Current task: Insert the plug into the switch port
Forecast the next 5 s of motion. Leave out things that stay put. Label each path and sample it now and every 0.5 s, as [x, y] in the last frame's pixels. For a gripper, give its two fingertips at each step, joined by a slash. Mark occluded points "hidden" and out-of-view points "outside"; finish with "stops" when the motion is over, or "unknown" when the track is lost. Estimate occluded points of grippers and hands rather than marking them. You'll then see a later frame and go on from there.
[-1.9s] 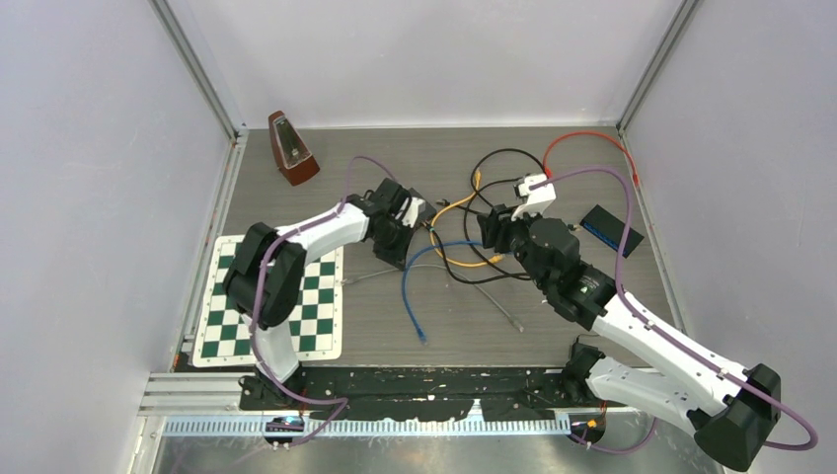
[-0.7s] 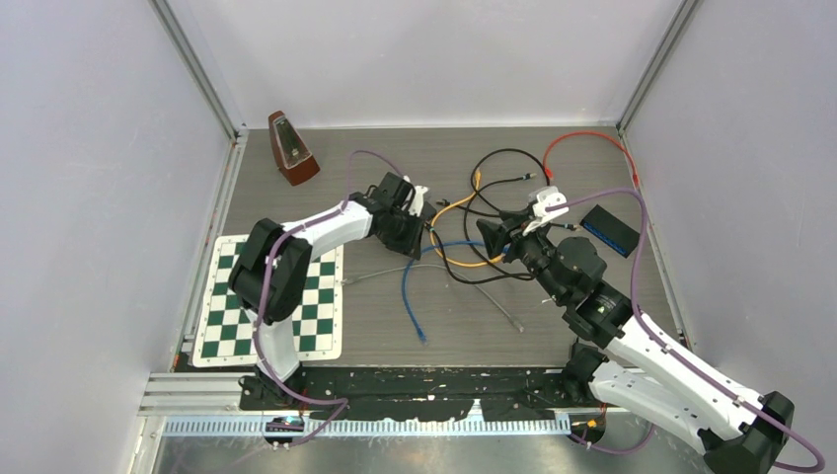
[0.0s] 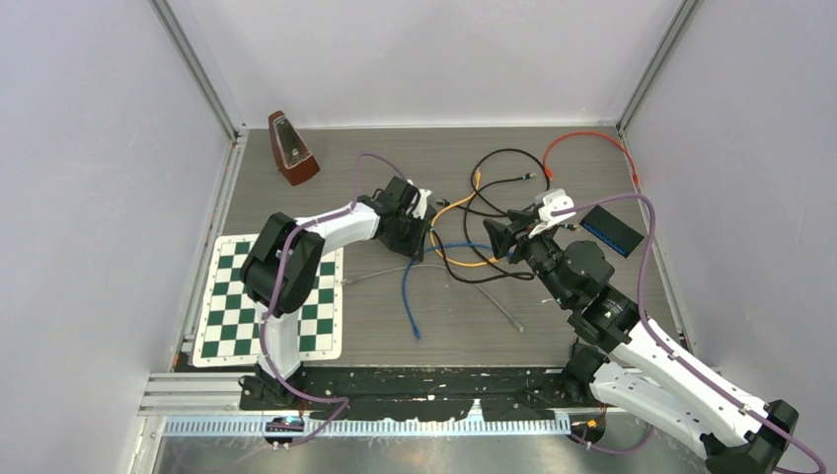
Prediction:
blue network cable: [415, 257] [410, 256] [380, 245] [340, 245] [360, 249] [381, 255] [436, 209] [455, 186] [458, 186] [452, 191] [449, 205]
robot's left gripper: [416, 257]/[422, 259] [410, 260]/[410, 260] [383, 245]/[384, 245] [346, 235]/[347, 235] [366, 241]/[367, 242] [391, 258]/[391, 258] [388, 242]/[398, 253] [378, 242]/[392, 253] [367, 237]/[384, 249] [373, 236]/[388, 249] [384, 244]/[394, 259]
robot's right gripper: [485, 220]/[506, 211] [487, 221]/[508, 211] [489, 221]/[510, 210] [460, 242]/[476, 216] [430, 253]/[443, 220] [415, 248]/[418, 237] [452, 220]/[452, 220] [477, 207]/[478, 207] [485, 205]/[486, 205] [489, 189]/[490, 189] [494, 206]/[495, 205]

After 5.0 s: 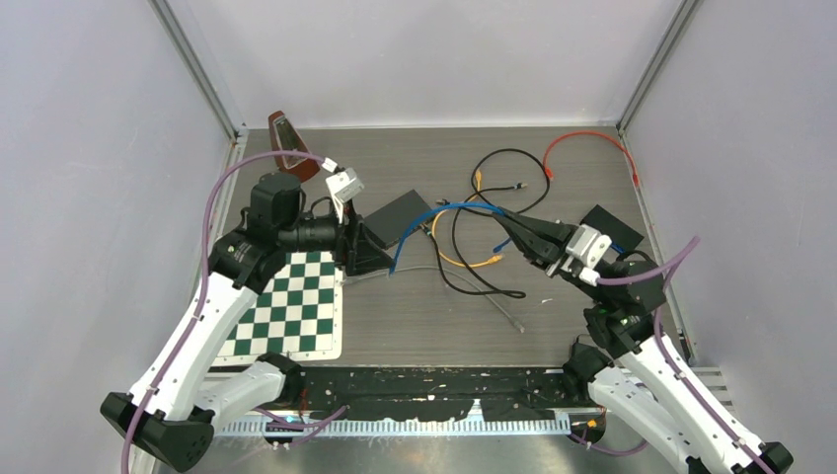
blue network cable: [449, 207] [452, 209] [461, 193] [460, 189] [453, 186] [436, 212] [440, 235] [445, 243] [447, 248] [450, 250] [452, 256]
robot's left gripper: [386, 245]/[395, 261] [398, 258]/[399, 275] [398, 263]/[399, 277] [401, 263]/[401, 265] [384, 233]/[386, 236] [378, 237]/[380, 241] [376, 243]/[377, 247] [376, 250]/[377, 254] stops
robot's right gripper: [495, 207]/[496, 206] [500, 206]/[501, 206] [509, 196]/[510, 195] [510, 195]/[511, 194] [494, 207]/[523, 176] [436, 223]/[445, 193] [398, 252]/[398, 228] [383, 244]/[383, 235] [383, 247]/[383, 231] [386, 260]/[386, 240] [385, 253]/[385, 249]

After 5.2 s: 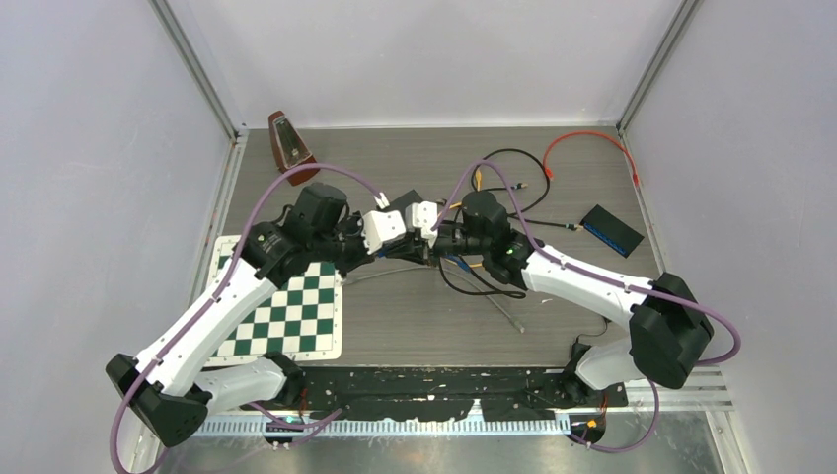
blue network cable: [452, 258] [458, 263] [455, 261] [456, 262] [455, 262] [454, 263] [454, 263] [455, 261] [462, 247] [466, 239] [467, 238]
robot's left gripper: [372, 253]/[373, 257] [350, 227]/[371, 247] [377, 228]/[392, 231] [393, 224]/[396, 224] [393, 225]/[395, 225] [395, 231]/[396, 231] [393, 236]/[394, 236] [380, 233]/[393, 232] [355, 206]/[372, 198] [366, 205]/[381, 197] [374, 205]/[388, 198]
robot's right gripper: [386, 251]/[386, 251] [403, 246]/[403, 246] [411, 231]/[411, 231] [409, 234]/[409, 233] [404, 237]/[405, 235] [401, 243]/[403, 239] [401, 247]/[402, 242] [406, 245]/[408, 241] [410, 244]/[412, 241] [419, 249]/[421, 247] [423, 243]/[426, 241]

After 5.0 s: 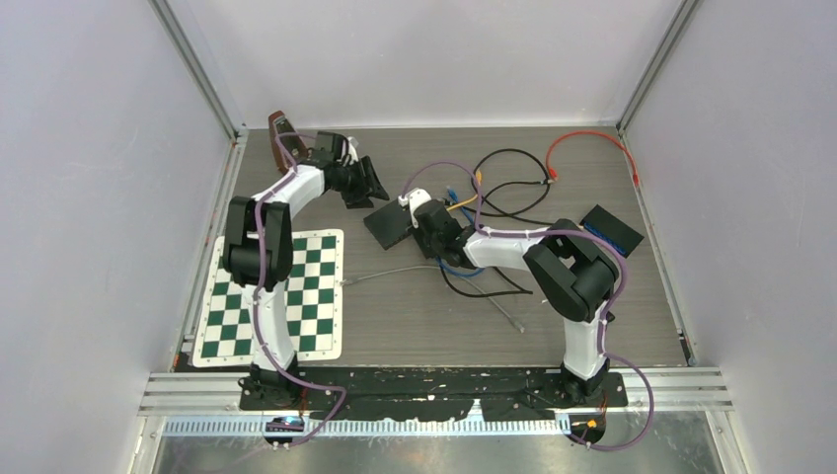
robot's left gripper: [373, 205]/[387, 197] [380, 207]/[392, 201] [386, 210]/[396, 205] [382, 202]/[392, 198] [382, 200]/[392, 195] [386, 207]/[395, 202] [387, 208]/[395, 203] [387, 208]/[395, 203] [388, 208]/[396, 203] [389, 209]/[396, 205] [390, 217]/[398, 215]

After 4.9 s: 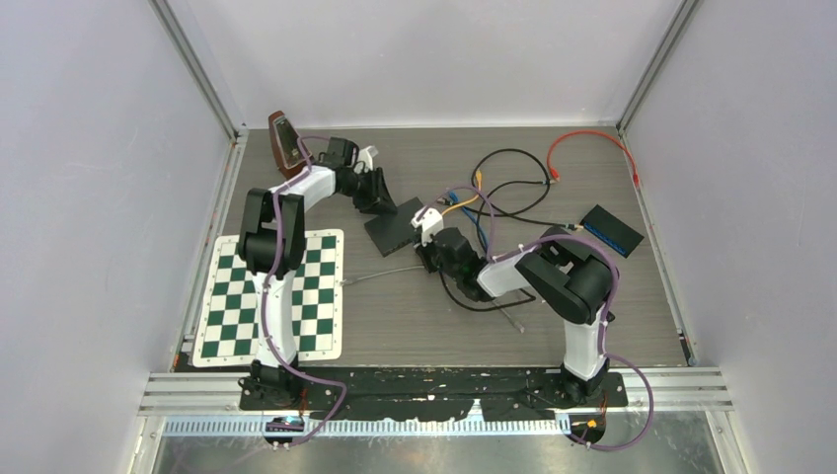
robot's left gripper: [390, 213]/[398, 211] [387, 224]/[395, 222] [383, 226]/[390, 225] [383, 220]/[390, 219] [373, 216]/[382, 214] [374, 228]/[384, 225] [379, 217]/[382, 216] [371, 216]/[385, 213] [321, 211]/[355, 204] [300, 246]/[335, 235] [299, 278]/[329, 262]
robot's right gripper: [417, 248]/[420, 246] [417, 254]/[420, 252] [416, 251]/[418, 249] [415, 248]/[417, 246] [423, 265]/[434, 255] [419, 259]/[423, 256] [416, 247]/[416, 247] [414, 245]/[426, 235] [411, 238]/[428, 218] [393, 280]/[403, 259] [362, 289]/[368, 269]

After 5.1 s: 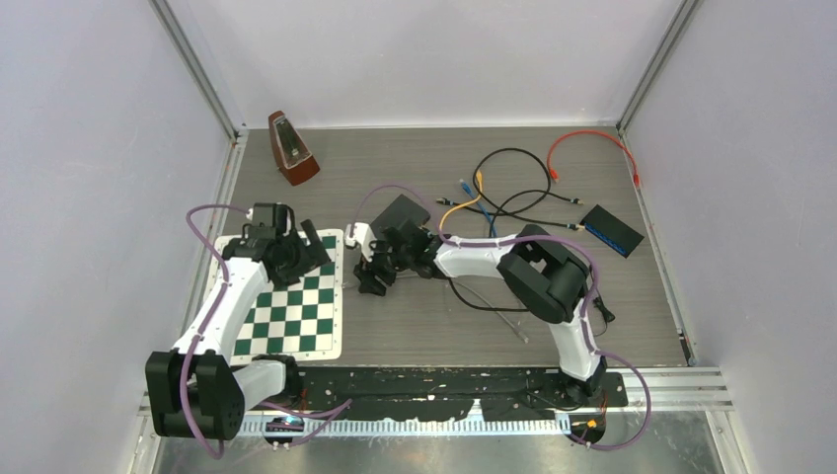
grey network cable: [445, 278] [445, 278] [464, 302] [465, 298] [464, 294] [462, 292] [462, 293] [464, 302] stops
robot's left gripper: [299, 280]/[329, 262] [301, 289]/[326, 270] [329, 281]/[346, 267] [351, 275]/[364, 262] [347, 277]/[358, 266] [317, 280]/[331, 265] [320, 283]/[334, 269] [338, 278]/[350, 265] [359, 266]/[367, 258] [367, 258]/[374, 253] [372, 251]/[373, 250]
robot's right gripper: [360, 291]/[365, 271] [358, 288]/[360, 280] [373, 283]/[374, 283] [371, 269]/[371, 269] [373, 276]/[376, 269] [365, 280]/[369, 268] [361, 288]/[364, 278] [366, 285]/[366, 284] [364, 268]/[364, 267] [371, 262]/[372, 261] [376, 256]/[377, 255]

